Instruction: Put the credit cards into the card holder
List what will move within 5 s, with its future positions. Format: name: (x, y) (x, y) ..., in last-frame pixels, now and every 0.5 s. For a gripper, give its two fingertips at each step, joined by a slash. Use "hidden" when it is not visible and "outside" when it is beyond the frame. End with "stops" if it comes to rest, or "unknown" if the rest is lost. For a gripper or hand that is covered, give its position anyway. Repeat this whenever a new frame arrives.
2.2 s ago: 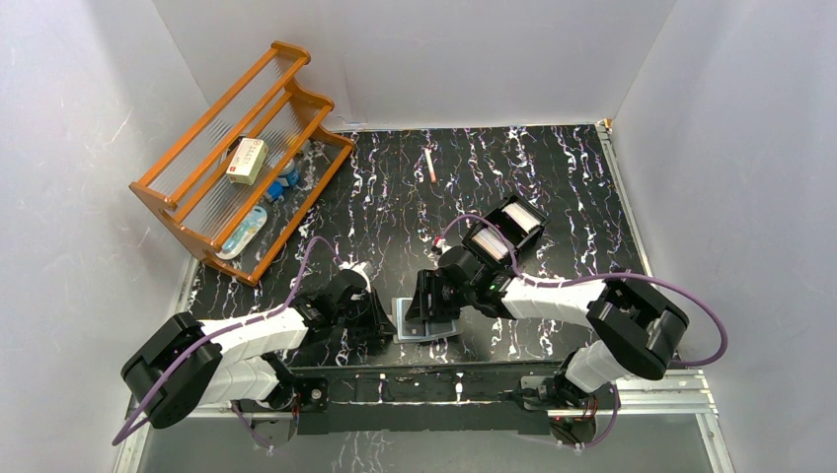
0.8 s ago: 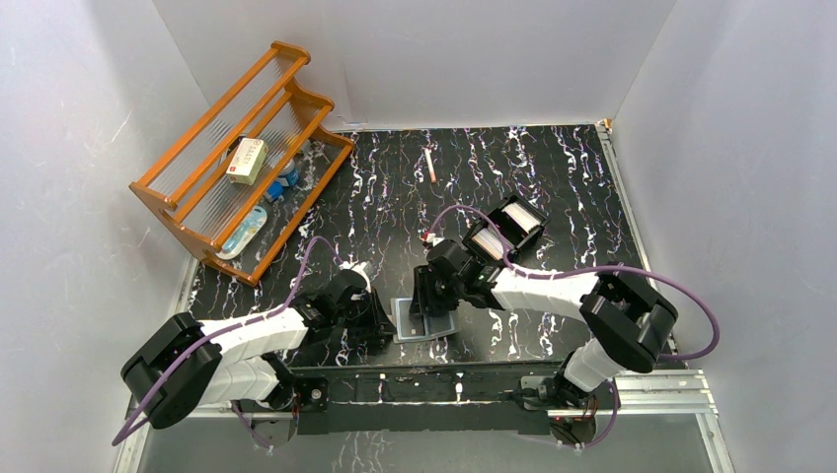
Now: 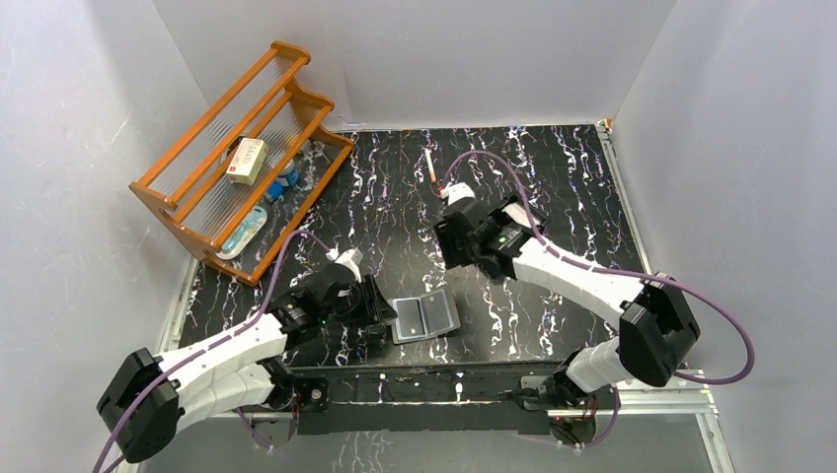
black credit card: hidden hidden hidden hidden hidden hidden (452, 247) (436, 263) (433, 272) (429, 280) (416, 296)
robot's left gripper: (385, 317)/(395, 315) (376, 301)/(389, 300) (371, 303)/(384, 301) (371, 303)/(384, 302) (371, 303)/(385, 301) (374, 303)/(388, 301) (388, 305)/(401, 302) (411, 288)/(421, 285) (417, 274)/(425, 271) (421, 270)/(422, 270) (417, 273)/(417, 273)
robot's right gripper: (447, 255)/(468, 247) (499, 222)/(519, 214) (505, 217)/(519, 209) (507, 216)/(518, 209) (511, 212)/(515, 209) (508, 212)/(508, 212) (501, 207)/(501, 207) (457, 236)/(457, 236) (443, 250)/(443, 250) (443, 260)/(443, 260) (444, 261)/(444, 261)

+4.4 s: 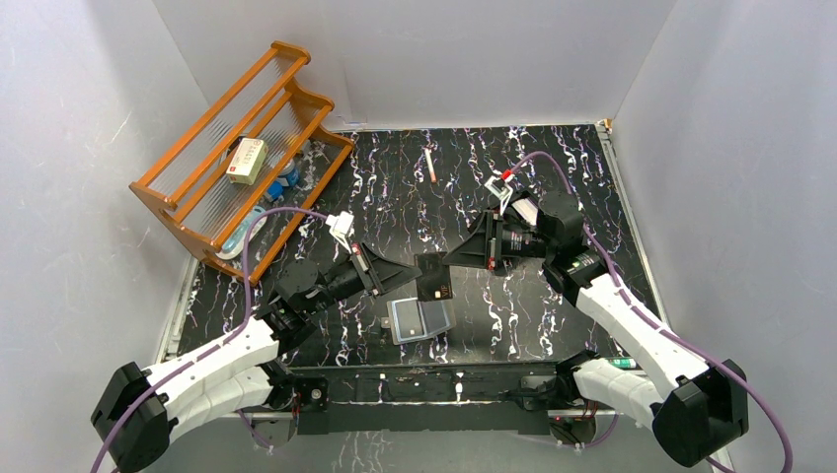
black credit card: (433, 276) (420, 292) (407, 309) (410, 314) (413, 317) (415, 318) (418, 317) (419, 316) (418, 317) (414, 319) (411, 319)
black credit card: hidden hidden (454, 284) (461, 307) (464, 316) stops
robot's left gripper: (421, 270)/(421, 270) (408, 275)/(408, 275) (400, 304)/(400, 304) (406, 308)/(406, 308) (409, 310)/(409, 310) (410, 312)/(410, 312) (412, 309)/(412, 309) (413, 311)/(413, 311) (419, 310)/(420, 309) (413, 307)/(423, 301) (419, 310)/(430, 305)
robot's right gripper: (443, 259)/(443, 259) (449, 256)/(449, 256) (459, 272)/(459, 272) (465, 296)/(465, 296) stops

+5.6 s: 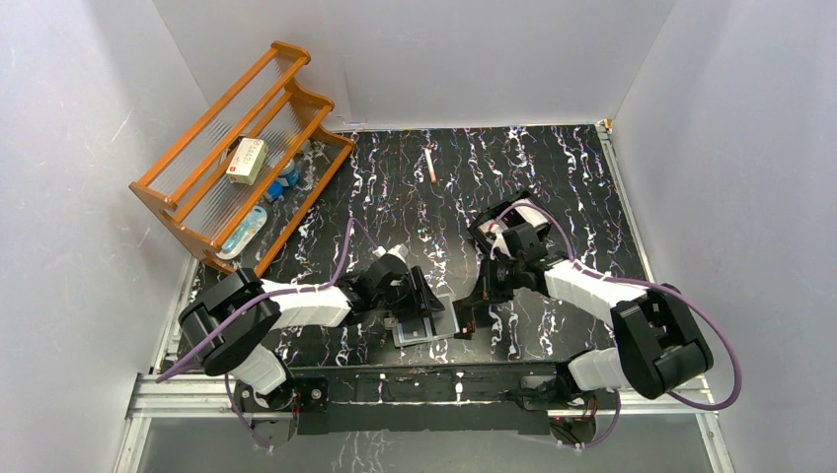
robot's left gripper: (431, 314)/(443, 309) (421, 301)/(436, 297) (400, 311)/(413, 309) stops
robot's right gripper: (468, 302)/(468, 302) (480, 292)/(480, 292) (474, 279)/(474, 279) (462, 295)/(462, 295) stops

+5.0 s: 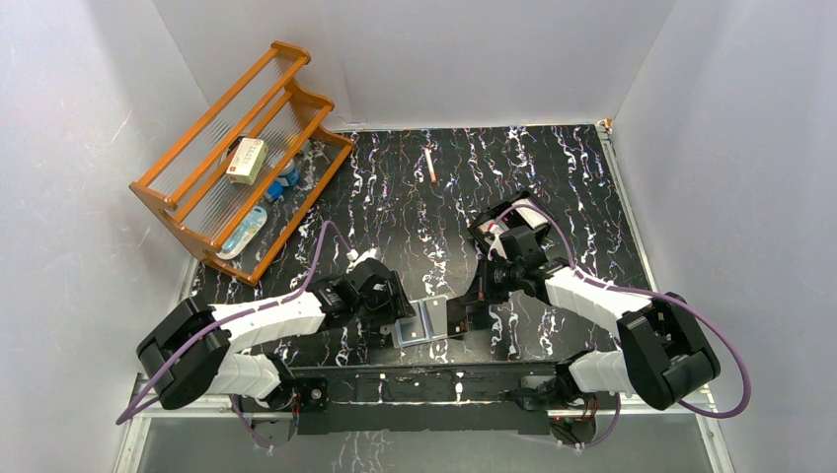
black credit card: (458, 315) (458, 315) (458, 315) (466, 302) (439, 307) (427, 310) (425, 313) (423, 317) (424, 322) (422, 325) (416, 325)
robot's left gripper: (396, 318)/(413, 313) (404, 314)/(420, 309) (416, 307)/(428, 304) (416, 313)/(417, 313) (395, 315)/(406, 313) (383, 318)/(396, 316) (383, 323)/(384, 323) stops
robot's right gripper: (463, 301)/(463, 301) (463, 301)/(463, 301) (462, 301)/(462, 301) (467, 301)/(467, 301) (466, 267)/(466, 267) (435, 291)/(435, 291) (431, 295)/(431, 295) (428, 300)/(428, 300) (427, 304)/(427, 304) stops

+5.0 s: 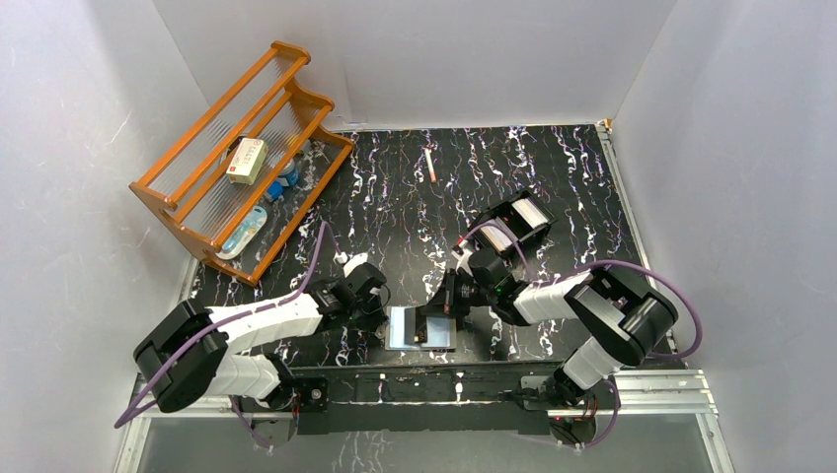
robot's left gripper: (387, 321)/(387, 321) (387, 321)/(387, 321) (389, 322)/(389, 322) (390, 323)/(390, 323) (389, 324)/(389, 324) (390, 319)/(390, 319) (388, 295)/(401, 293) (379, 279)/(401, 282) (356, 276)/(391, 286) stops
robot's right gripper: (423, 311)/(423, 311) (425, 298)/(441, 300) (411, 315)/(427, 317) (412, 317)/(424, 320) (412, 322)/(420, 324) (419, 296)/(436, 296) (476, 226)/(498, 223) (507, 215)/(530, 207) (513, 218)/(533, 208) (521, 215)/(536, 207) (520, 216)/(534, 208)

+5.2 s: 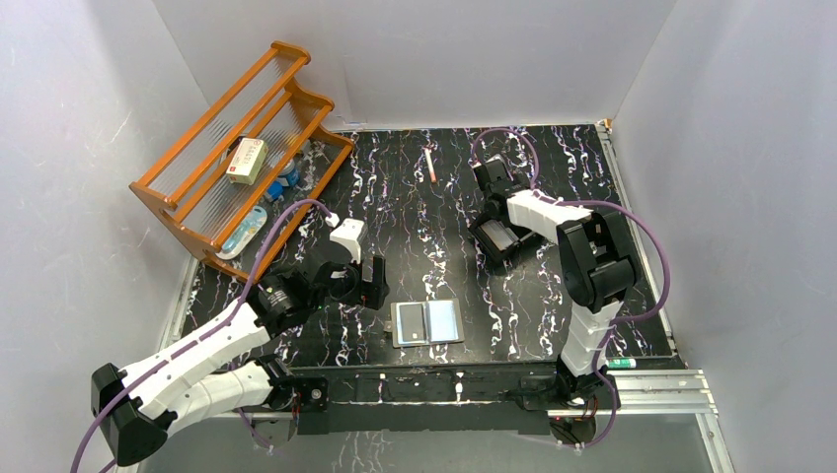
black credit card: hidden hidden hidden hidden (484, 220) (446, 248) (441, 260) (433, 266) (423, 294) (418, 310) (418, 316)
robot's left gripper: (352, 278)/(388, 288) (352, 278)/(388, 288) (353, 279)/(388, 289) (350, 287)/(386, 294) (392, 277)/(415, 277) (411, 267)/(427, 265) (436, 262)/(436, 262) (425, 267)/(425, 267) (414, 303)/(414, 303) (416, 314)/(416, 314) (417, 319)/(417, 319)
robot's right gripper: (520, 216)/(534, 208) (523, 211)/(532, 206) (525, 213)/(528, 211) (521, 205)/(521, 205) (481, 212)/(481, 212) (452, 251)/(452, 251) (450, 257)/(450, 257) (453, 268)/(460, 273) (466, 286)/(476, 291) (454, 314)/(465, 316) (457, 317)/(462, 317)

